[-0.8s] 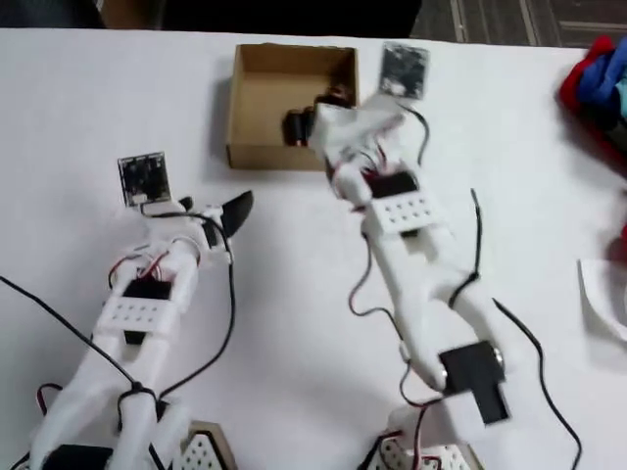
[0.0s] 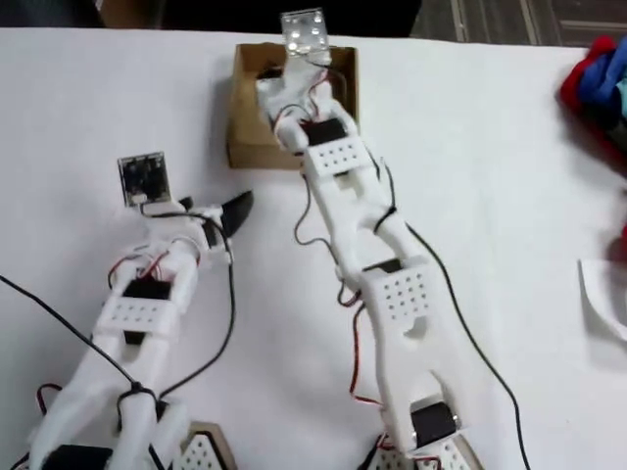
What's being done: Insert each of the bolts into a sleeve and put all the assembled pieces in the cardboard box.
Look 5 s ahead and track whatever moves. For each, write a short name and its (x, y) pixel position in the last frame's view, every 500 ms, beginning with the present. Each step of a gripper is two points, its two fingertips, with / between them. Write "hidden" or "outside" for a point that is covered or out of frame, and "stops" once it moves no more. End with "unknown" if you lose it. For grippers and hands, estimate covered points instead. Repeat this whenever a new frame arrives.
black sleeve with copper bolt: (274, 78) (274, 106) (275, 115) (276, 119) (277, 124) stops
left gripper: (189, 198)/(251, 191) (189, 198)/(251, 191) (189, 198)/(251, 191) (190, 199)/(251, 192) (190, 200)/(252, 194) (190, 210)/(252, 203) (194, 223)/(255, 217) (203, 231)/(268, 232) (198, 234)/(262, 236) (201, 290)/(249, 284) (201, 298)/(239, 299)
right gripper: (265, 79)/(284, 74) (266, 108)/(285, 104) (266, 116)/(287, 112) (280, 91)/(302, 88) (294, 67)/(316, 64) (361, 69)/(385, 67) (416, 103)/(441, 104) (464, 159)/(489, 165) (452, 274)/(478, 278) (448, 281)/(473, 286) (442, 279)/(465, 282)

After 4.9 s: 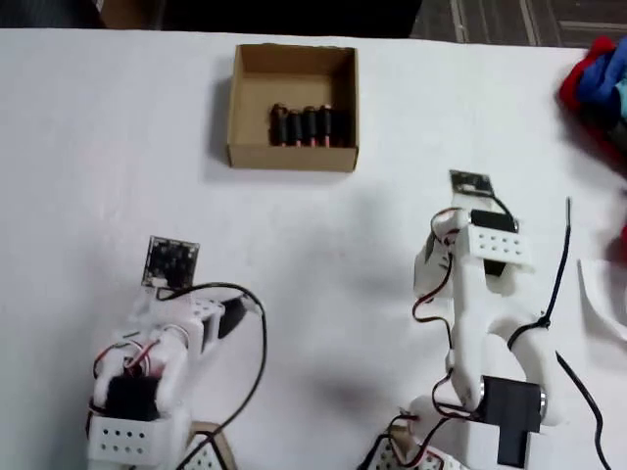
left gripper: (203, 299)/(244, 300) (196, 294)/(220, 295) (190, 291)/(201, 291) (190, 291)/(201, 291) (188, 299)/(199, 300) (187, 314)/(198, 316) (186, 320)/(198, 322) stops
right gripper: (443, 273)/(466, 276) (436, 304)/(458, 305) (432, 333)/(448, 334) (427, 336)/(441, 338) (418, 335)/(431, 336) (413, 334)/(426, 334) stops

